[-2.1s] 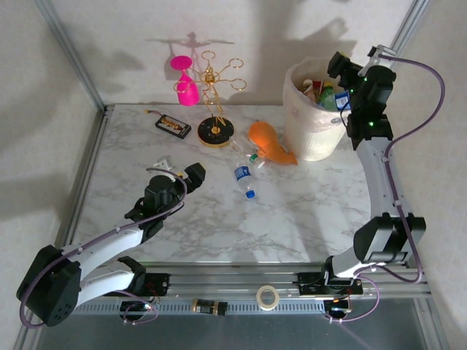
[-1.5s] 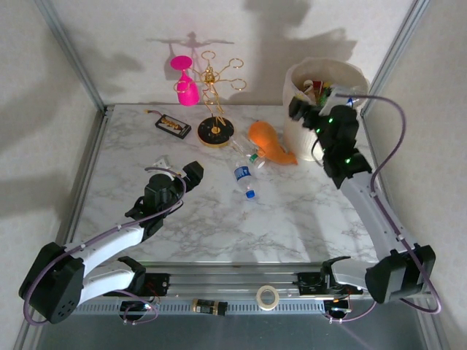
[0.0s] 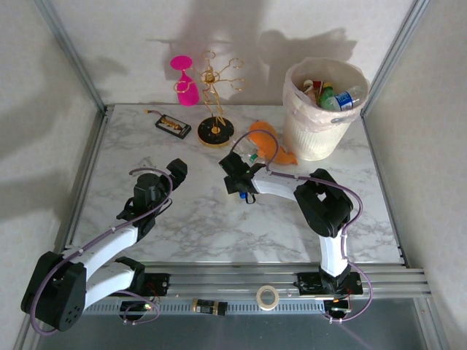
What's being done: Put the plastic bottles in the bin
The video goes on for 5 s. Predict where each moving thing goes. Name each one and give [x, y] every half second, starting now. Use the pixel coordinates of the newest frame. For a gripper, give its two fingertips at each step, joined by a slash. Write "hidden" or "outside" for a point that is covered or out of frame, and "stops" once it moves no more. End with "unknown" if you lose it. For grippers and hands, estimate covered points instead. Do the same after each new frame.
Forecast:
clear bottle with blue label and blue cap: [239, 174] [237, 171] [240, 147] [284, 104] [345, 69] [347, 68] [335, 84] stops
robot's left gripper: [169, 173]/[185, 161] [169, 173]/[185, 162] [170, 174]/[186, 162] [178, 172]/[192, 163] [185, 176]/[199, 167] [186, 177]/[200, 168] [186, 176]/[201, 167] [186, 174]/[201, 165] [185, 171]/[199, 161] [174, 167]/[187, 155] [173, 168]/[186, 156]
robot's right gripper: [231, 182]/[247, 177] [233, 181]/[246, 177] [231, 155]/[244, 151] [277, 103]/[291, 102] [334, 73]/[349, 77] [336, 70]/[349, 75] [330, 65]/[353, 74] [332, 63]/[359, 71] [272, 115]/[295, 113] [232, 151]/[253, 146] [227, 147]/[248, 140]

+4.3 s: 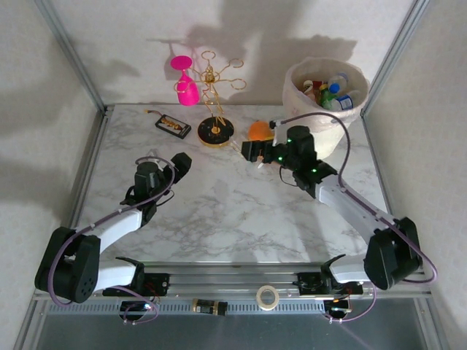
clear bottle with green label and white cap: [247, 151] hidden hidden hidden [242, 155] [249, 141] [258, 124] [267, 106] [310, 73] [323, 67] [318, 78]
robot's left gripper: [178, 168]/[192, 157] [174, 167]/[187, 155] [173, 168]/[185, 157] [173, 169]/[185, 157] [172, 169]/[185, 157] [172, 168]/[184, 157] [172, 169]/[184, 158] [179, 167]/[191, 157] [192, 161]/[208, 157] [193, 165]/[210, 162] [187, 163]/[206, 160]
robot's right gripper: [243, 142]/[264, 137] [225, 150]/[247, 144] [230, 146]/[251, 137] [228, 148]/[248, 139] [229, 154]/[243, 147] [230, 157]/[241, 151] [234, 148]/[247, 143] [254, 104]/[269, 98] [311, 45]/[329, 45] [314, 65]/[329, 67] [309, 64]/[332, 66]

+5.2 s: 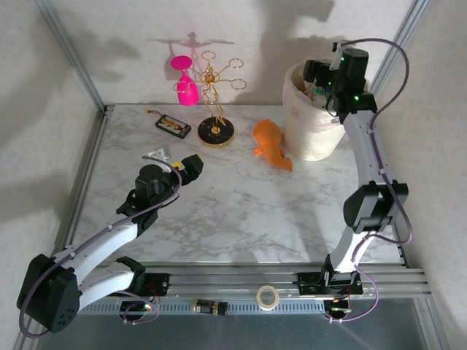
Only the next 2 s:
robot's left gripper: [184, 162]/[202, 157] [148, 156]/[169, 145] [129, 161]/[152, 148] [122, 170]/[147, 158] [129, 171]/[154, 164]
robot's right gripper: [311, 62]/[337, 65] [313, 106]/[341, 109] [305, 158]/[330, 162] [307, 163]/[333, 164] [314, 165]/[339, 167]

